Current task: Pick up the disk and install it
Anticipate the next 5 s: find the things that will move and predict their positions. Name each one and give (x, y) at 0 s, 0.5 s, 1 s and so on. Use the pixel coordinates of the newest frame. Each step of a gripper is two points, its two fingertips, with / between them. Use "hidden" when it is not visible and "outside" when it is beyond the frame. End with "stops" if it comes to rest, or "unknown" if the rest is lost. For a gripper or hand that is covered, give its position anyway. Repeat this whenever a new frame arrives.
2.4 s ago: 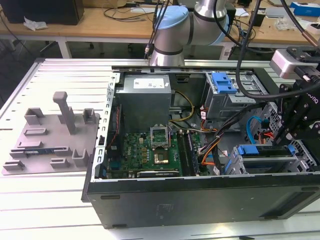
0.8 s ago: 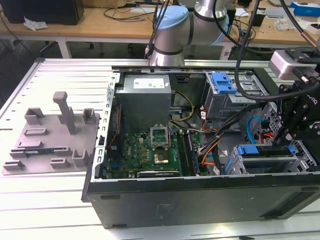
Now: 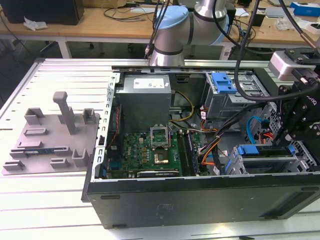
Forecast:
gripper: (280, 142)/(281, 145) (279, 142)/(281, 145) (279, 143)/(281, 145) (279, 143)/(280, 146) (278, 144)/(280, 146) (278, 144)/(280, 147) (278, 144)/(280, 147) (278, 145)/(279, 148) (277, 146)/(279, 149) (277, 146)/(279, 150) (276, 144)/(281, 152)

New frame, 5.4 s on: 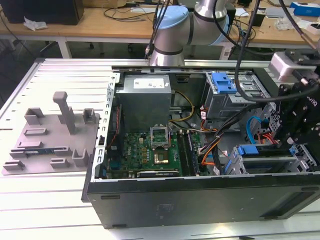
gripper: (279, 139)/(284, 147) (284, 131)/(289, 139) (288, 125)/(294, 133) (288, 125)/(294, 133) (288, 125)/(294, 133) (288, 125)/(294, 133) (281, 113)/(286, 120) (274, 110)/(280, 116) (265, 114)/(271, 119) (265, 117)/(271, 123) (264, 120)/(269, 126)

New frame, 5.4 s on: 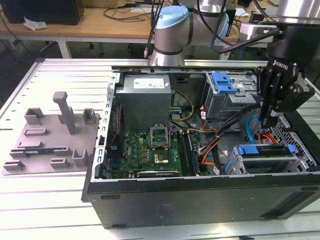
blue SATA data cable: (255, 127) (255, 128) (255, 128) (255, 128) (255, 128) (255, 129) (256, 130) (256, 131) (257, 132) stops
gripper: (264, 121)/(269, 126) (263, 122)/(268, 127) (265, 124)/(266, 125) (265, 124)/(266, 125) (265, 124)/(266, 126) (266, 128)/(268, 130) (267, 131)/(269, 133) (268, 133)/(270, 135) (269, 136)/(271, 138) (270, 137)/(272, 140) (271, 138)/(272, 141)

